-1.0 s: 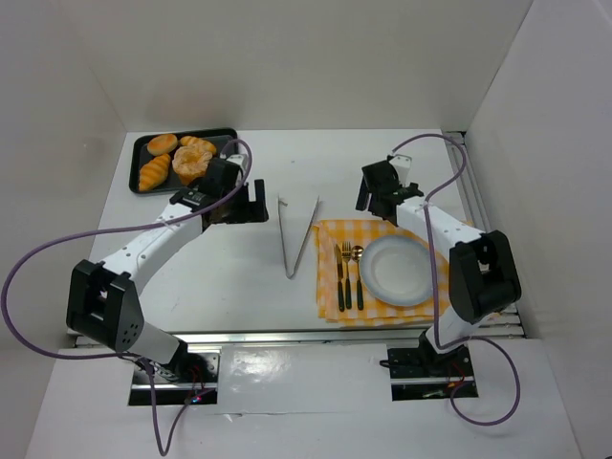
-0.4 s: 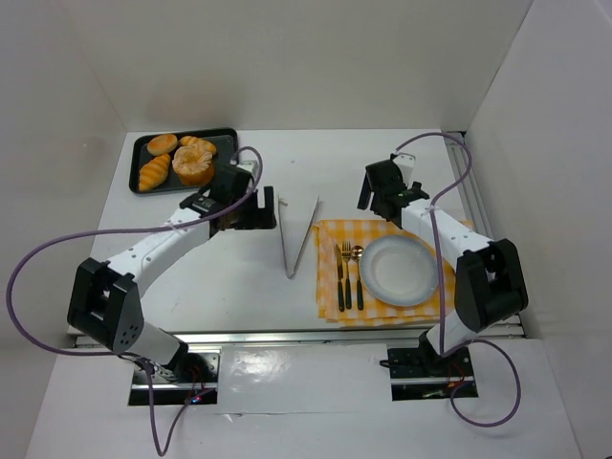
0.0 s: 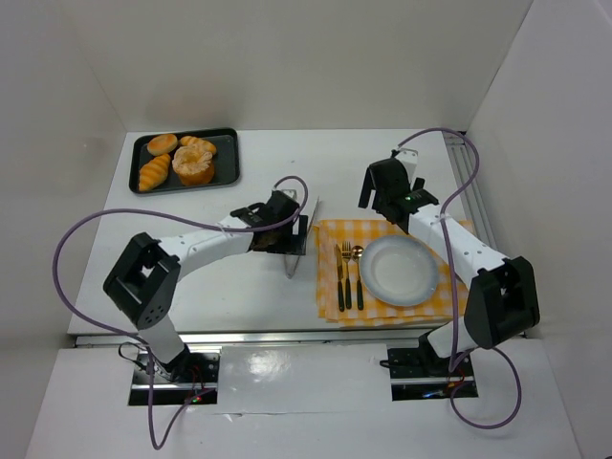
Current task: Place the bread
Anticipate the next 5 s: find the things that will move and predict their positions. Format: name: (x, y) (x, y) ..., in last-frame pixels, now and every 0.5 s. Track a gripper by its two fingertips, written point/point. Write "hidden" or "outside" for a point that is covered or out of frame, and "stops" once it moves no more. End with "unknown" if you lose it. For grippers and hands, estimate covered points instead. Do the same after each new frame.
metal tongs: (295, 236) (295, 236) (295, 235) (287, 235) (270, 221) (229, 191) (218, 171) (212, 162) (213, 160) (210, 160) (209, 165)
robot's left gripper: (272, 248)/(302, 251) (277, 244)/(306, 246) (282, 237)/(309, 237) (283, 240)/(297, 240) (271, 219)/(276, 220) (221, 191)/(230, 191) (210, 172)/(226, 171) (205, 174)/(225, 173) (204, 171)/(224, 170) (199, 172)/(218, 171) (206, 178)/(213, 177)
robot's right gripper: (370, 199)/(402, 206) (371, 200)/(404, 206) (372, 205)/(405, 211) (371, 207)/(403, 213) (371, 208)/(403, 214) (367, 202)/(400, 207) (367, 202)/(400, 207) (364, 205)/(397, 210) (361, 208)/(393, 212) (359, 211)/(391, 215) (356, 210)/(387, 213)

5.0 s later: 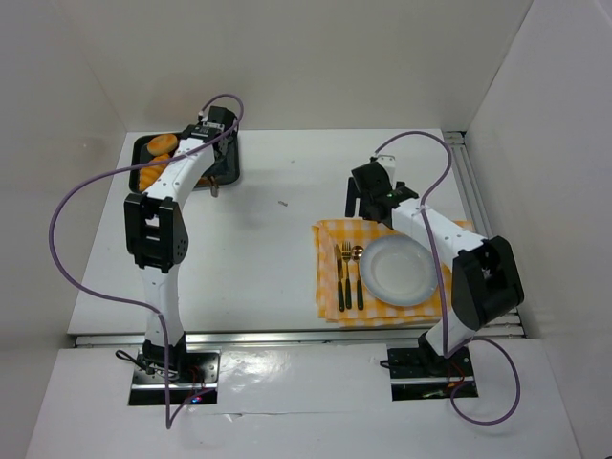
metal tongs: (209, 165) (210, 162) (214, 156) (304, 219) (365, 252) (373, 262) (375, 268) (344, 256) (269, 231) (282, 232) (288, 229)
large round bread: (193, 164) (194, 160) (198, 147) (319, 204) (384, 240) (394, 253) (400, 260) stops
robot's left gripper: (206, 178)/(213, 177) (198, 168)/(206, 168) (212, 152)/(221, 151) (307, 225)/(315, 229) (362, 254)/(369, 260) (369, 265)/(376, 271) (371, 270)/(386, 284) (367, 259)/(377, 269) (261, 232)/(272, 234) (262, 238)/(286, 241) (261, 209)/(288, 210)
robot's right gripper: (356, 210)/(387, 213) (353, 208)/(385, 210) (356, 187)/(390, 192) (419, 144)/(453, 165) (460, 141)/(491, 167) (450, 149)/(482, 173) (443, 152)/(475, 175) (441, 153)/(473, 175) (433, 156)/(464, 177) (417, 178)/(448, 195) (410, 184)/(441, 201)

